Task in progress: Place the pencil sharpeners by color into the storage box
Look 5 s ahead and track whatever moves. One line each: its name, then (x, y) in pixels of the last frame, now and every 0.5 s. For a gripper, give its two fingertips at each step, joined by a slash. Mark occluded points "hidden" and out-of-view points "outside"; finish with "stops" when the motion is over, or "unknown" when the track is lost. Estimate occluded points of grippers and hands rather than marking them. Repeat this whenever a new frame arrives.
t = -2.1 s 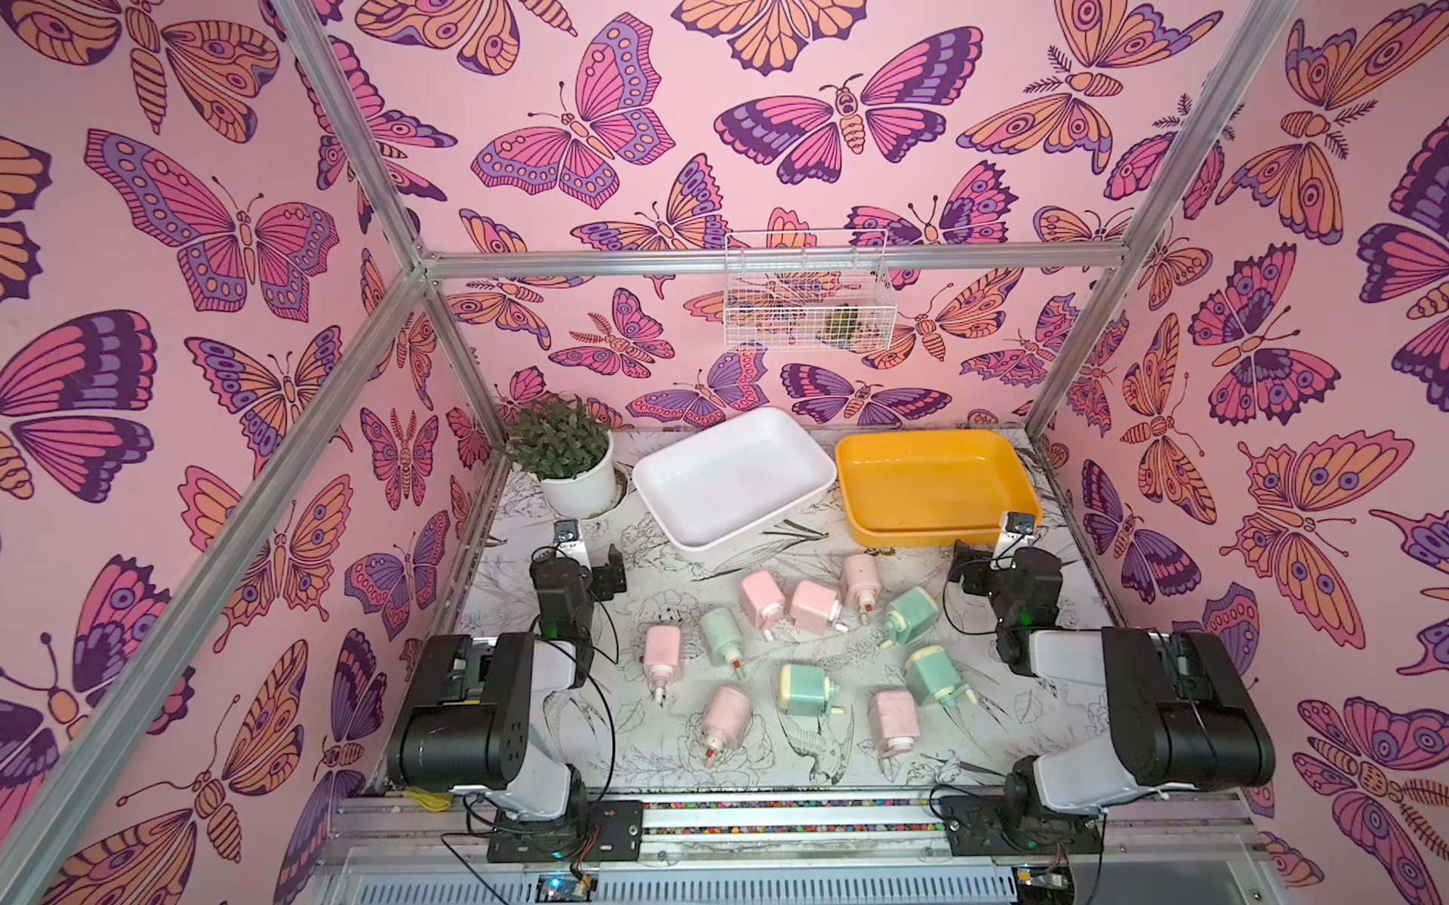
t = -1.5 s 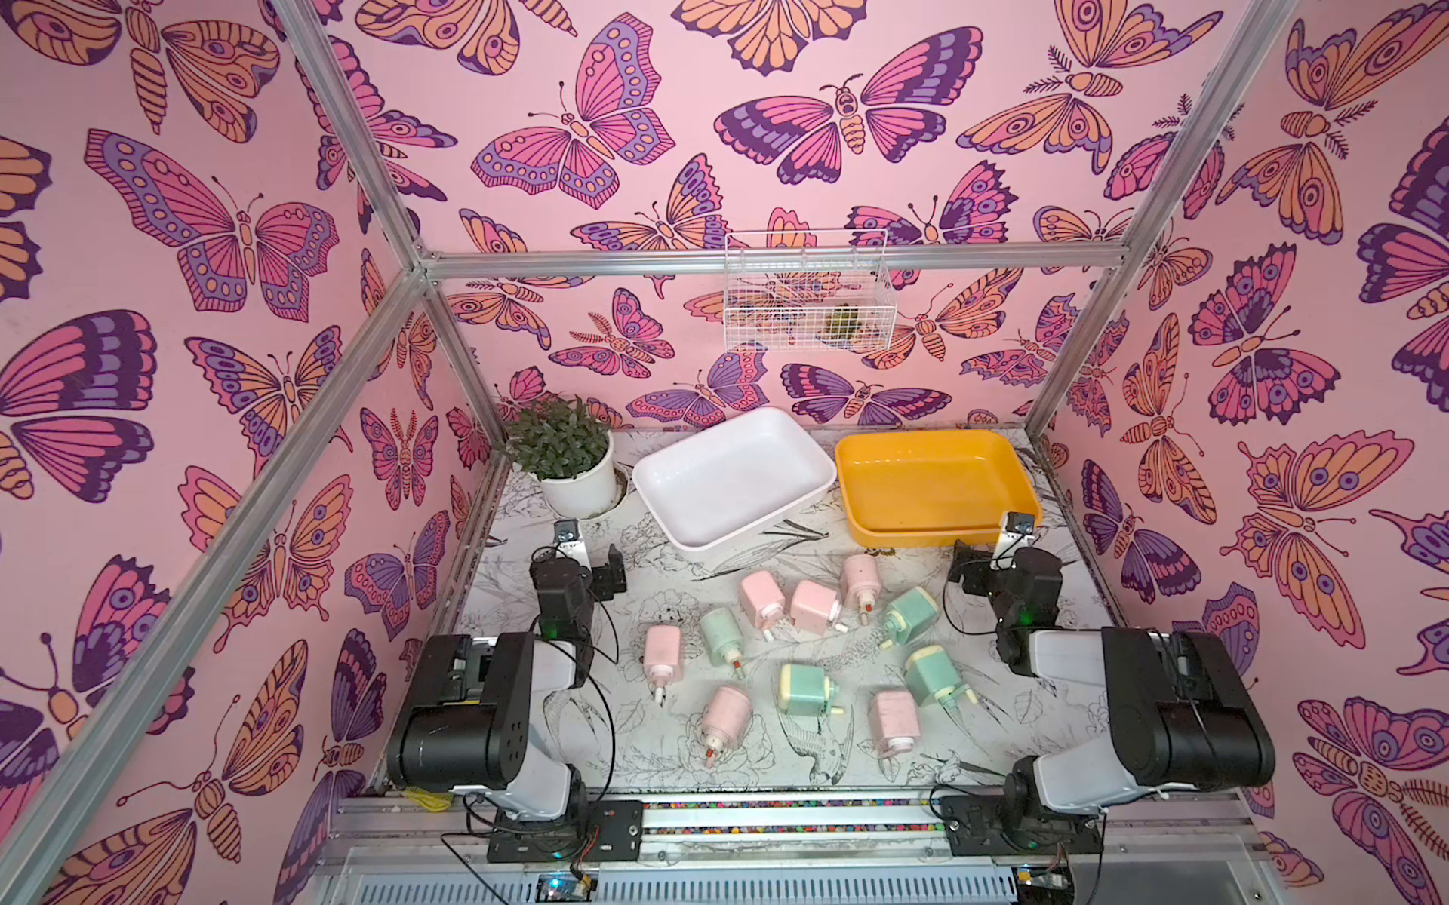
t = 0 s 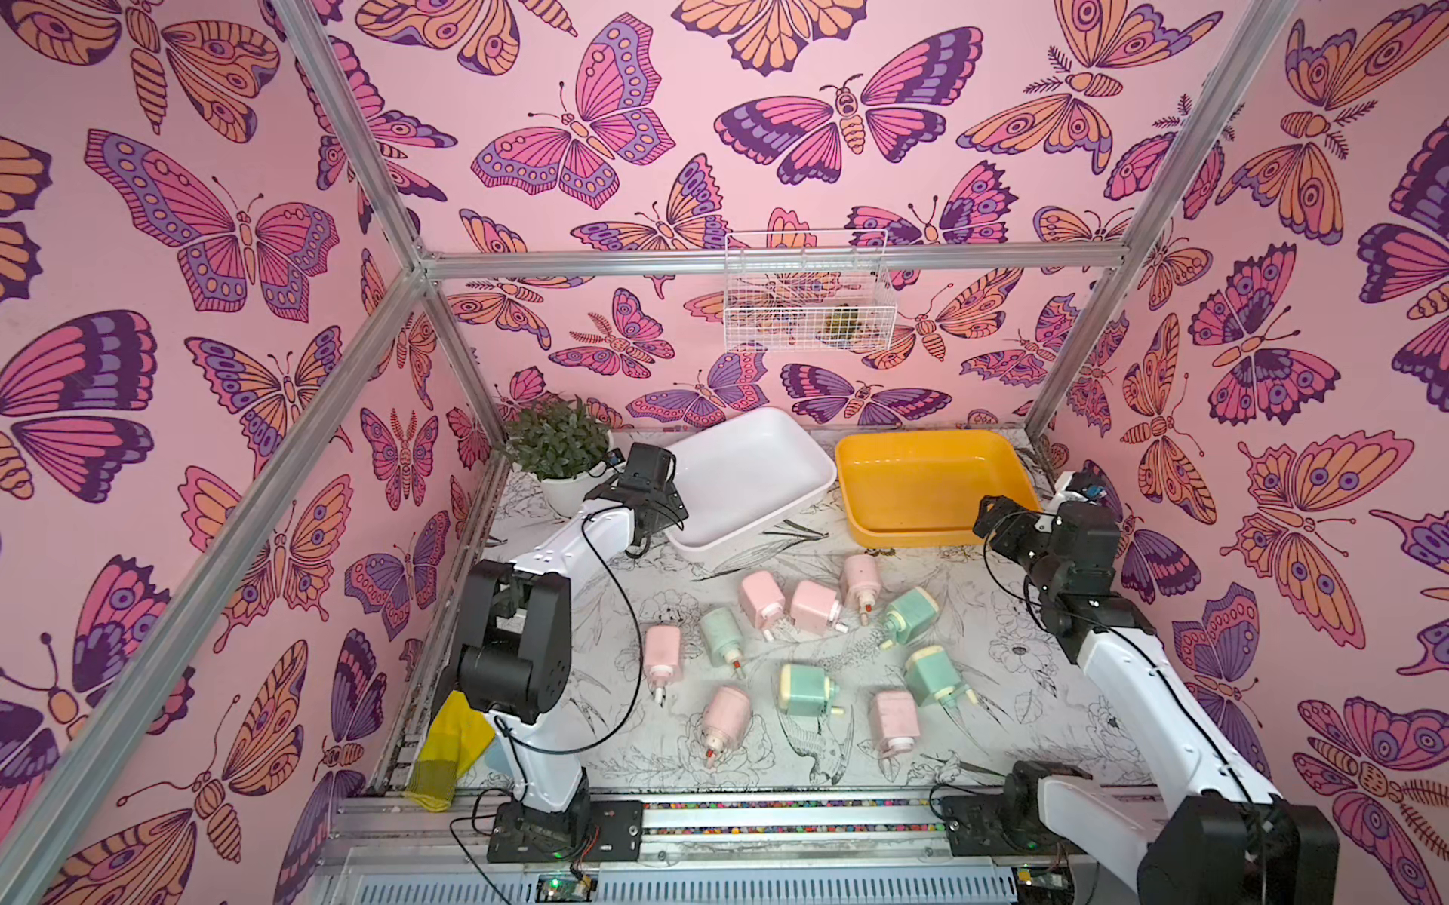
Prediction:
white storage tray: (733, 482) (733, 482) (733, 483) (729, 486) (724, 489) (723, 495) (721, 501) stops
robot's left gripper: (619, 530)/(668, 508) (643, 528)/(668, 516) (652, 524)/(658, 521) (636, 514)/(641, 512) (631, 495)/(637, 494) (630, 501)/(635, 501) (628, 508)/(634, 508) (626, 514)/(631, 514) (617, 513)/(631, 513) (616, 484)/(672, 484) (707, 500)/(758, 511)
robot's right gripper: (984, 500)/(1033, 528) (984, 509)/(1035, 537) (981, 512)/(1032, 539) (977, 512)/(1026, 539) (976, 507)/(1024, 535) (976, 505)/(1024, 533) (976, 505)/(1024, 533) (976, 505)/(1024, 533) (976, 505)/(1024, 533) (970, 494)/(1022, 511) (1009, 469)/(1055, 484)

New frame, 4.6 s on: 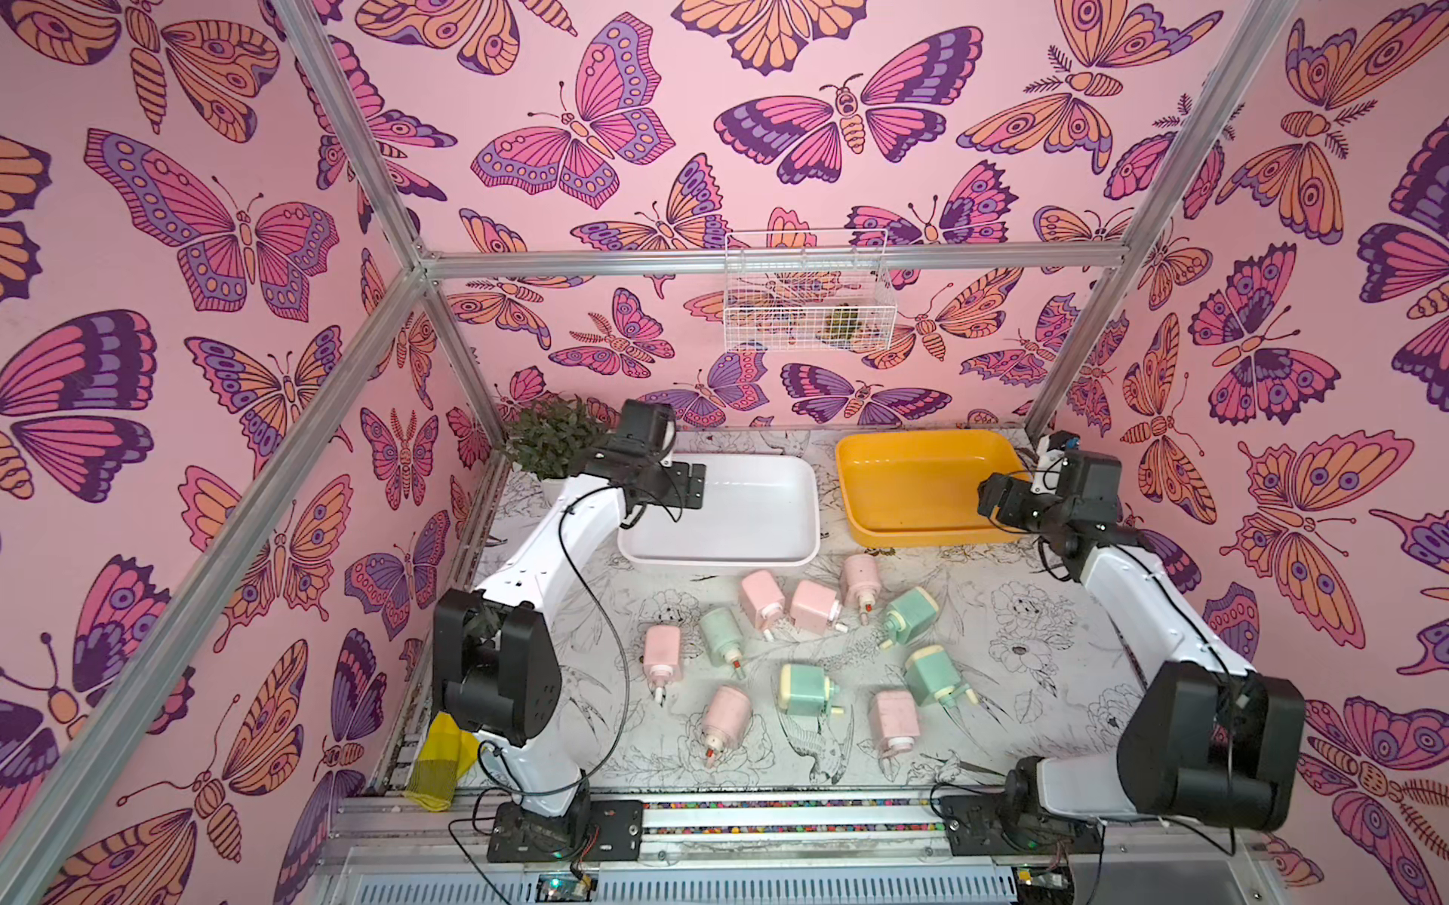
robot's left gripper: (644, 483)/(700, 488) (718, 498)/(768, 510) (723, 502)/(773, 518) (720, 497)/(770, 514) (715, 498)/(767, 514) (711, 499)/(763, 515) (699, 500)/(753, 514) (685, 498)/(740, 506) (682, 499)/(738, 507) (682, 500)/(738, 507) (665, 535)/(723, 530)
robot's right gripper: (981, 487)/(1035, 503) (1009, 468)/(1052, 485) (1016, 475)/(1052, 496) (1019, 495)/(1039, 506) (1018, 518)/(1025, 522) (1020, 519)/(1026, 522) (1011, 542)/(1018, 546) (1010, 542)/(1017, 546) (1005, 538)/(1019, 547) (1001, 530)/(1026, 546) (985, 486)/(1036, 512)

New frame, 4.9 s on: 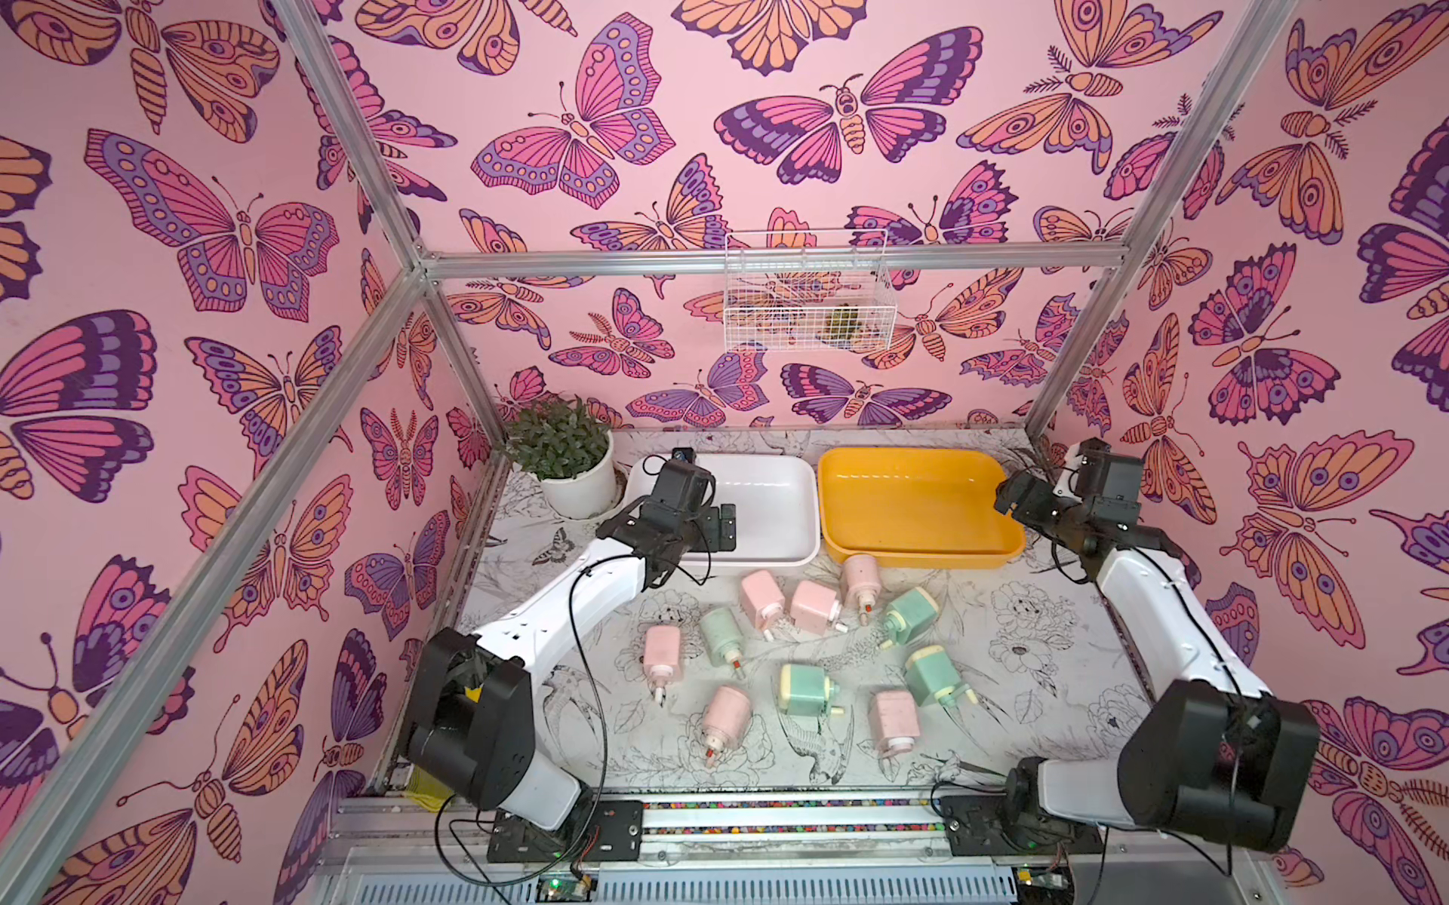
pink pencil sharpener: (661, 656) (661, 656) (661, 656) (661, 656) (661, 656) (662, 651) (667, 618) (675, 550) (681, 486) (673, 479) (666, 477)
robot's left gripper: (671, 521)/(728, 521) (637, 614)/(699, 609) (633, 662)/(694, 662) (643, 662)/(692, 661) (646, 660)/(681, 660) (645, 657)/(681, 657) (653, 612)/(690, 612) (671, 528)/(707, 532) (669, 486)/(701, 491) (661, 491)/(691, 495) (655, 487)/(684, 490)
robot's right gripper: (998, 488)/(1049, 516) (948, 483)/(996, 502) (940, 478)/(988, 492) (944, 479)/(993, 494) (943, 479)/(992, 494) (936, 479)/(984, 492) (855, 517)/(891, 495) (817, 557)/(838, 516) (823, 547)/(853, 512) (834, 540)/(871, 505) (843, 537)/(883, 502)

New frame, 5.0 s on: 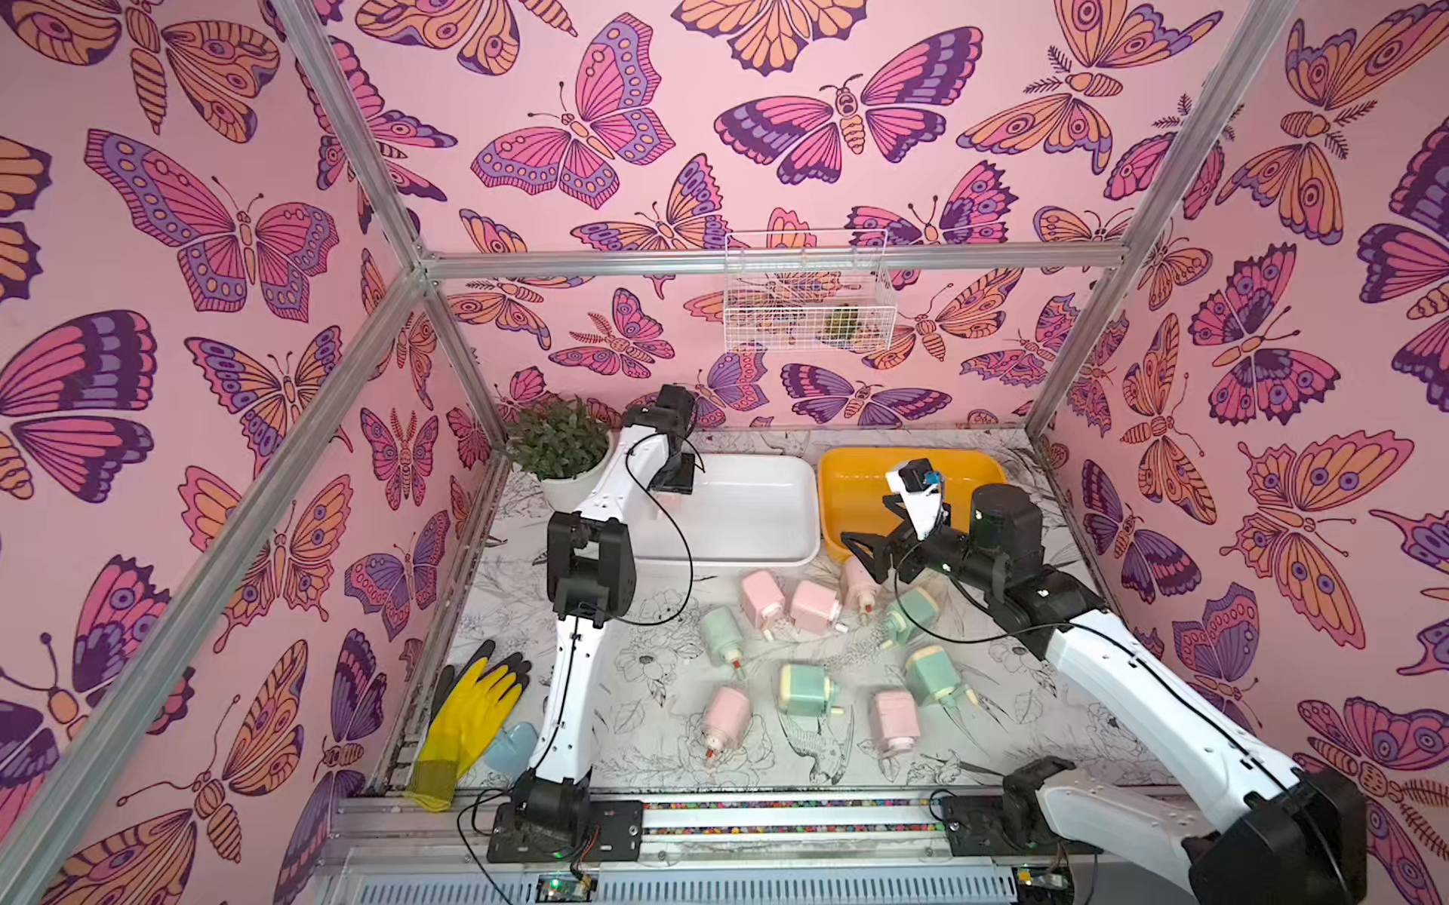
robot's left gripper: (655, 487)/(684, 489) (657, 491)/(686, 492) (656, 489)/(684, 489) (653, 489)/(687, 488) (648, 488)/(687, 488) (644, 470)/(694, 471) (665, 511)/(722, 514) (697, 555)/(755, 553) (727, 573)/(782, 558) (740, 588)/(792, 568) (738, 602)/(788, 587)
robot's right gripper: (842, 537)/(882, 502) (842, 541)/(882, 506) (842, 542)/(882, 507) (842, 542)/(882, 507) (842, 542)/(882, 507) (841, 540)/(881, 505) (838, 541)/(876, 504) (836, 535)/(876, 501) (837, 580)/(866, 533) (843, 588)/(872, 538) (846, 587)/(876, 536)

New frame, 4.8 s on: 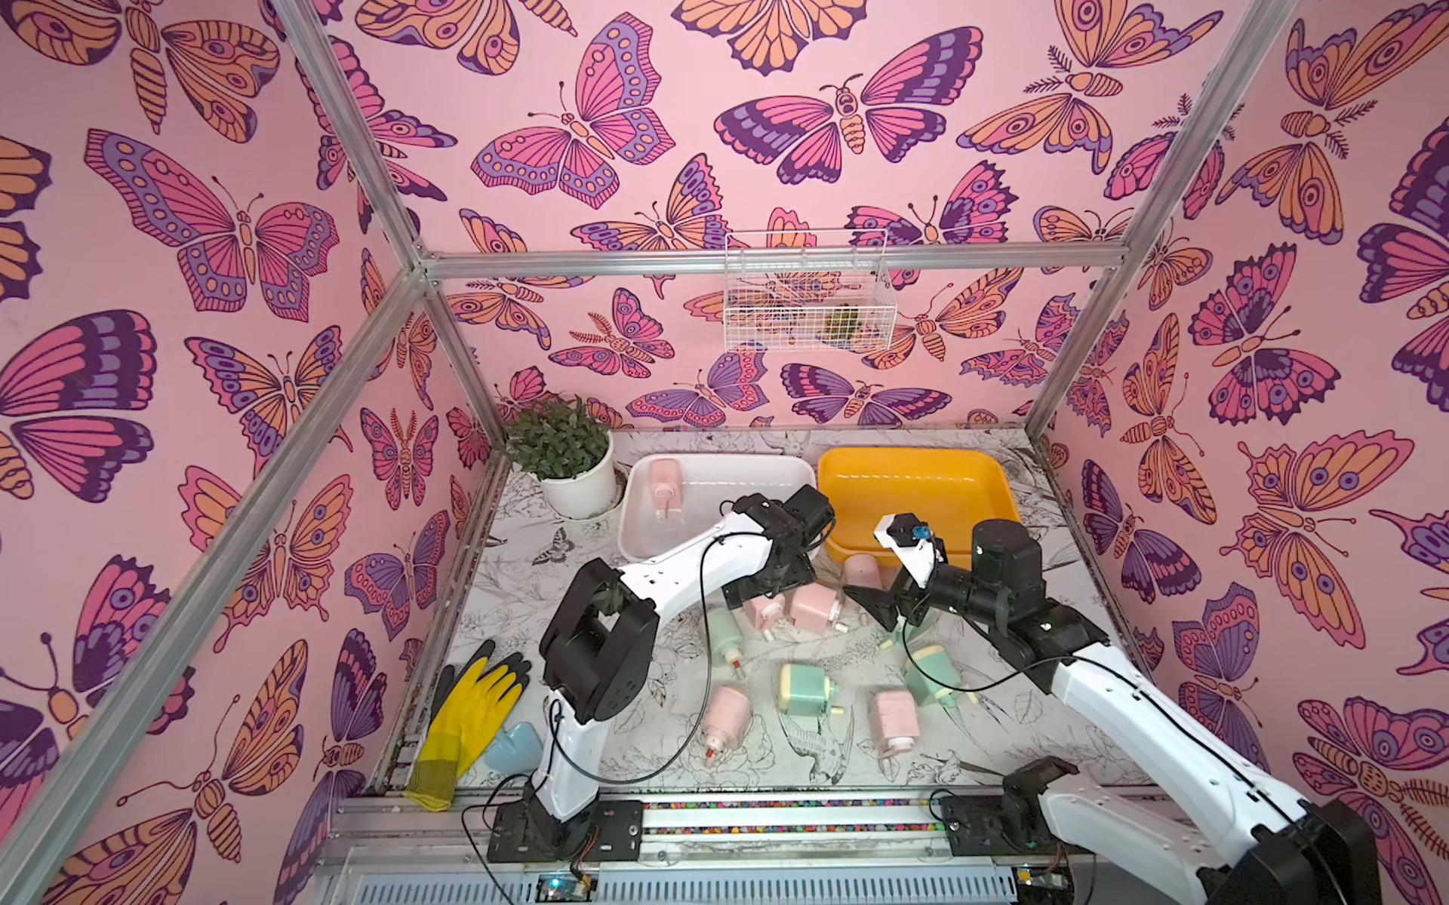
pink pencil sharpener: (763, 600) (763, 600) (763, 600) (763, 600) (766, 599) (767, 593) (765, 582) (759, 563) (741, 518) (721, 493) (704, 485)
robot's left gripper: (737, 596)/(790, 578) (736, 604)/(781, 589) (744, 604)/(778, 594) (746, 602)/(777, 594) (747, 594)/(780, 593) (751, 590)/(786, 591) (761, 587)/(797, 591) (749, 555)/(785, 561) (728, 504)/(761, 510) (707, 487)/(737, 493) (689, 483)/(719, 487)
robot's right gripper: (845, 589)/(874, 539) (846, 587)/(876, 536) (846, 586)/(877, 535) (847, 584)/(879, 533) (848, 573)/(885, 527) (847, 574)/(883, 528) (845, 574)/(880, 527) (843, 578)/(876, 531) (833, 558)/(867, 518) (829, 571)/(862, 527) (835, 551)/(876, 510)

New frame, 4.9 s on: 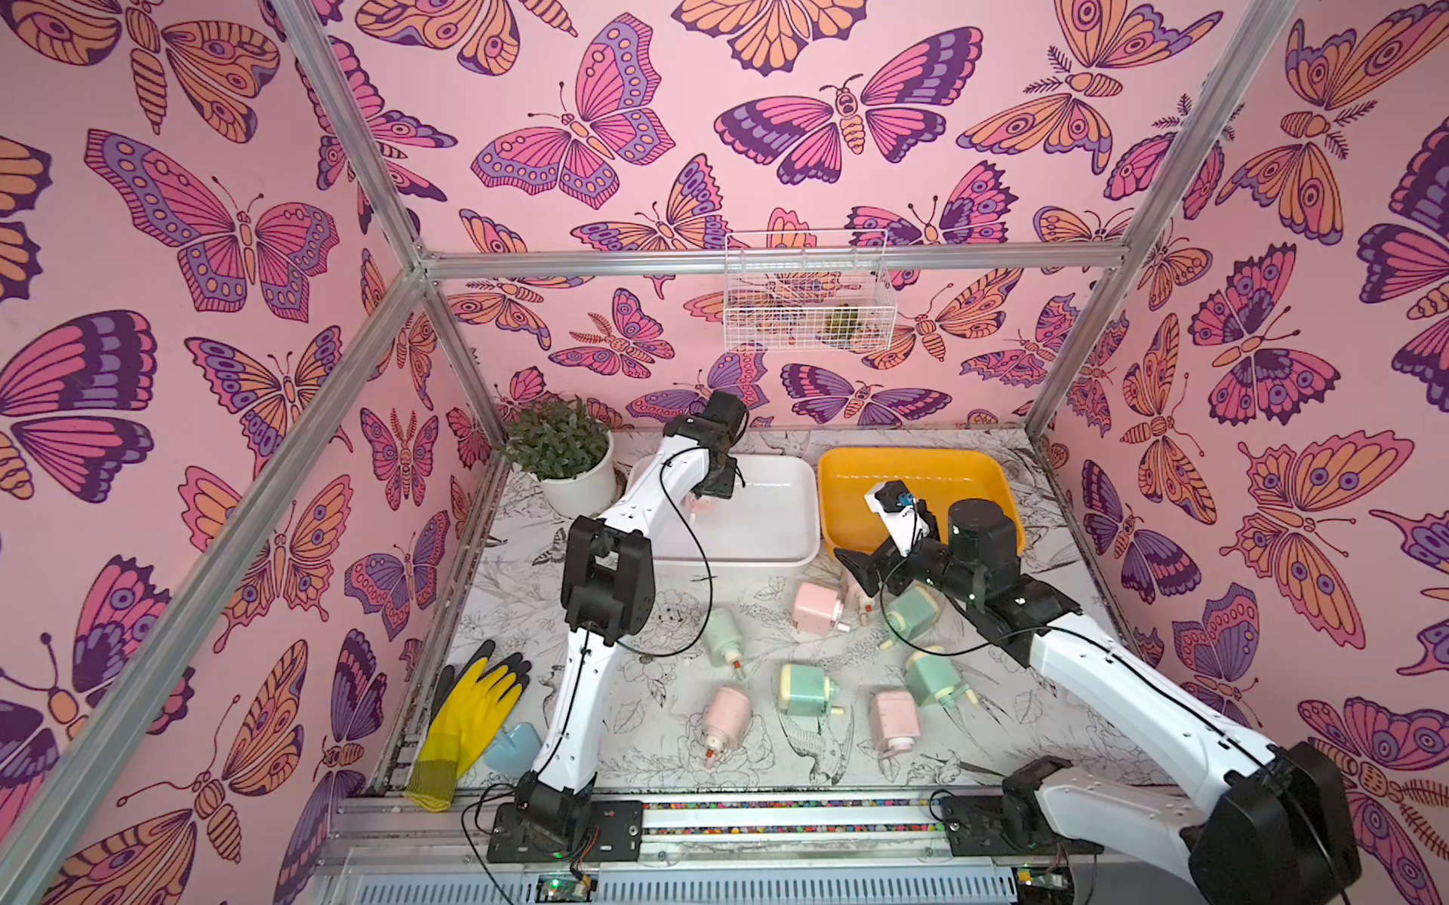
robot's left gripper: (690, 483)/(720, 488) (691, 482)/(721, 485) (692, 483)/(721, 486) (688, 483)/(717, 486) (688, 482)/(717, 485) (686, 479)/(718, 482) (686, 479)/(715, 482) (680, 479)/(713, 481) (683, 465)/(726, 469) (705, 477)/(761, 483) (708, 548)/(766, 560)
robot's right gripper: (836, 552)/(876, 512) (835, 548)/(875, 508) (835, 548)/(875, 508) (835, 548)/(875, 508) (835, 548)/(875, 508) (834, 548)/(875, 508) (835, 548)/(876, 507) (835, 549)/(875, 507) (835, 548)/(876, 506) (834, 553)/(874, 514) (826, 591)/(857, 548)

